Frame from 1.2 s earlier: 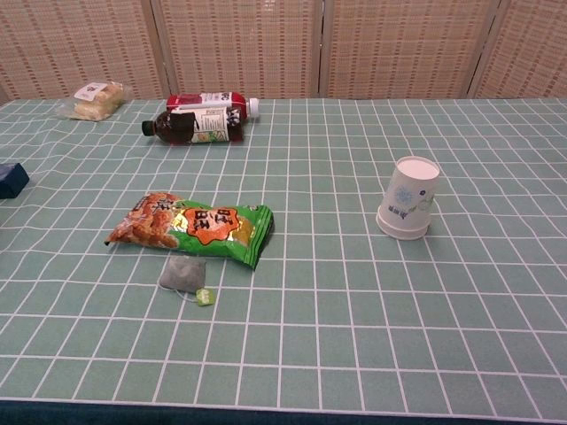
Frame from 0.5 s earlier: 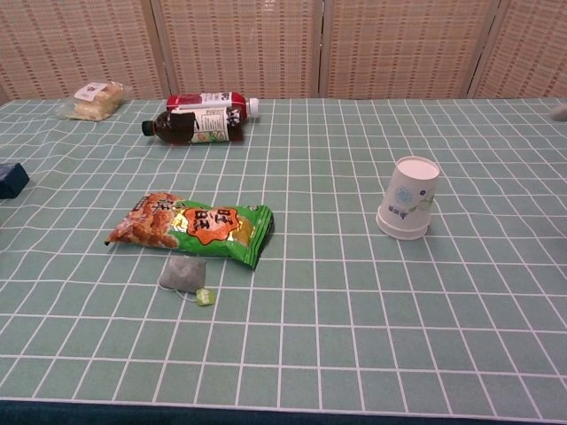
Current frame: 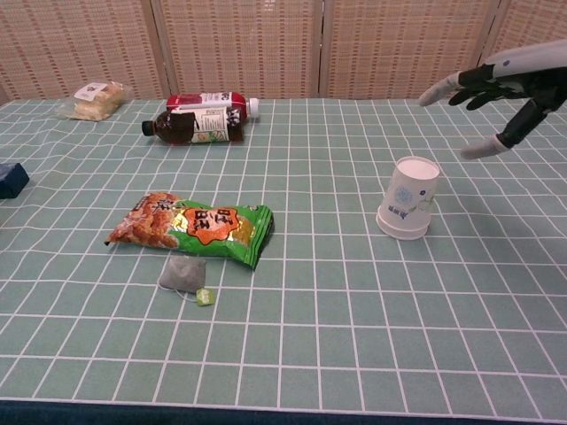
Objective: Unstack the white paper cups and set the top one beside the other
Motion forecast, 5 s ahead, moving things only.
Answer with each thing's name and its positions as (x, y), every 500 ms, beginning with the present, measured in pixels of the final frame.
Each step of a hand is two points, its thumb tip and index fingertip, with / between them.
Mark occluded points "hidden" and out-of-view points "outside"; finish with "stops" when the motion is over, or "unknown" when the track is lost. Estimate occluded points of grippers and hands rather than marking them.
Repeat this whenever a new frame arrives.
white paper cup with snowflake print: (409, 195) (409, 195) (409, 195) (409, 195) (409, 192) (409, 179) (419, 140) (461, 112) (504, 149) (499, 188) (484, 201)
five-fingered robot hand: (462, 154)/(421, 103) (431, 169)/(393, 121) (427, 177)/(390, 134) (426, 184)/(391, 145) (420, 183)/(392, 155) (421, 169)/(393, 148) (434, 127)/(403, 107) (484, 98)/(445, 77) (526, 136)/(488, 115) (518, 178)/(483, 156) (499, 192)/(469, 171)

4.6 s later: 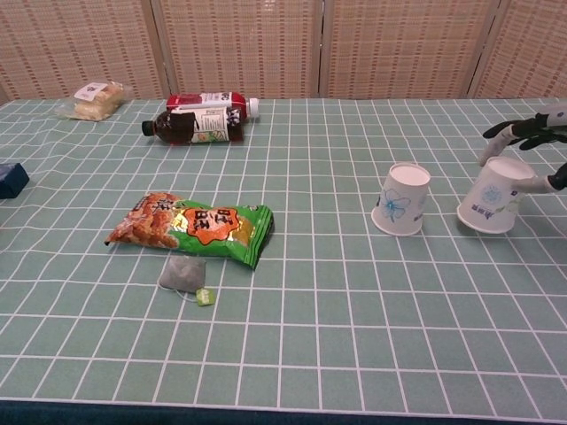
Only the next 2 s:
white paper cup with snowflake print: (496, 196) (481, 203) stops
five-fingered robot hand: (514, 186)/(480, 164) (495, 194)/(466, 173) (538, 156)/(492, 94) outside outside

